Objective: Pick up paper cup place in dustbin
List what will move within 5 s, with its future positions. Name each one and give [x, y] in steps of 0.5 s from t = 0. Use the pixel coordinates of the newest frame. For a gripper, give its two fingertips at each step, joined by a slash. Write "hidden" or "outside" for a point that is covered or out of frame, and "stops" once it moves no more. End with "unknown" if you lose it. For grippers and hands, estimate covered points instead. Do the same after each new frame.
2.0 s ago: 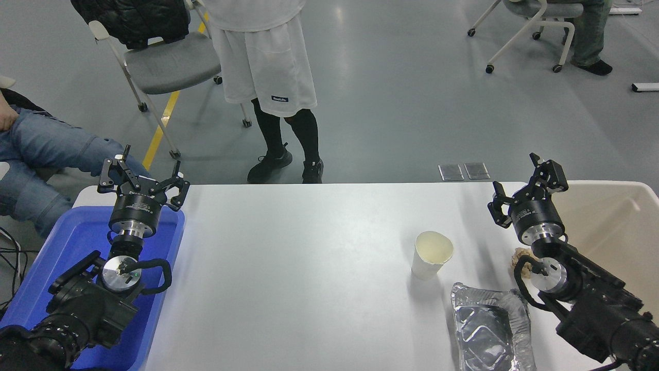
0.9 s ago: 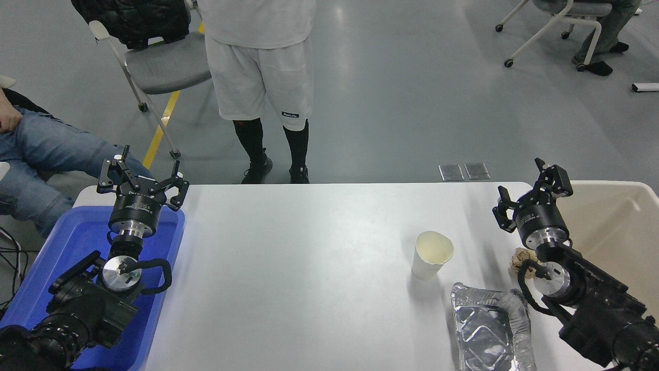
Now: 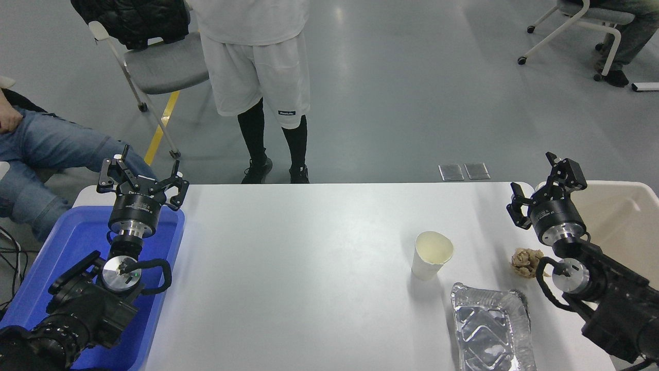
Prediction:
robot's right gripper: [546, 155]/[514, 183] [529, 157]/[520, 192] [524, 134]/[543, 164] [493, 140]/[530, 158] [463, 142]/[510, 139] [455, 143]/[503, 130] [437, 175]/[482, 164] [420, 228]/[459, 221] [417, 231]/[454, 226] [431, 237]/[467, 234] [431, 248]/[468, 246]

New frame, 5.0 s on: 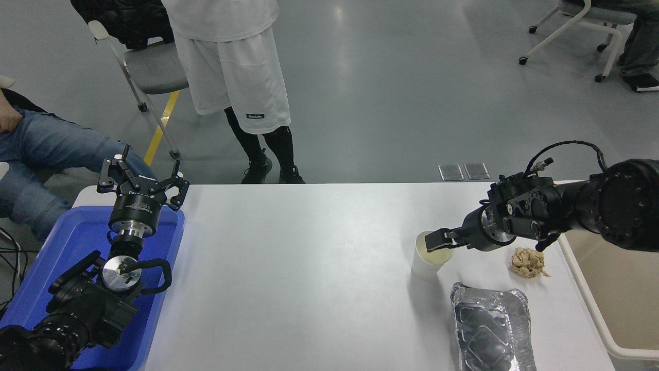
white paper cup: [431, 255] [431, 255] [431, 255] [438, 254] [475, 215] [502, 161] [512, 108] [544, 102] [623, 119] hidden hidden
robot's right gripper: [431, 248]/[468, 246] [435, 249]/[454, 248] [446, 253]/[446, 253] [455, 254]/[455, 254] [488, 214]/[488, 214] [525, 153]/[525, 153] [538, 104]/[538, 104] [575, 101]/[575, 101] outside outside outside

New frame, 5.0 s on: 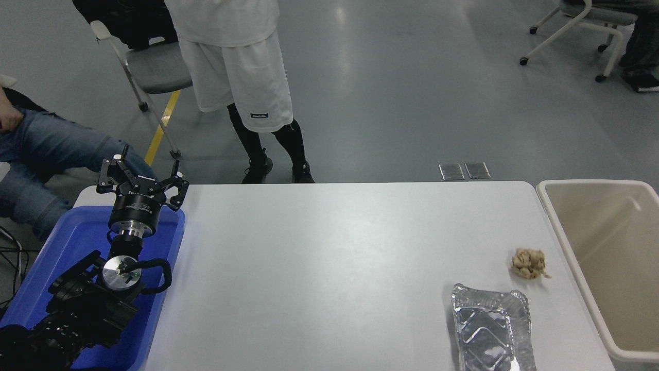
robot's right gripper: outside outside outside [658, 252]/outside [655, 241]/outside [648, 223]/outside [624, 207]/outside [590, 190]/[642, 202] [530, 181]/[581, 180] [502, 142]/[553, 136] [492, 143]/[542, 129]

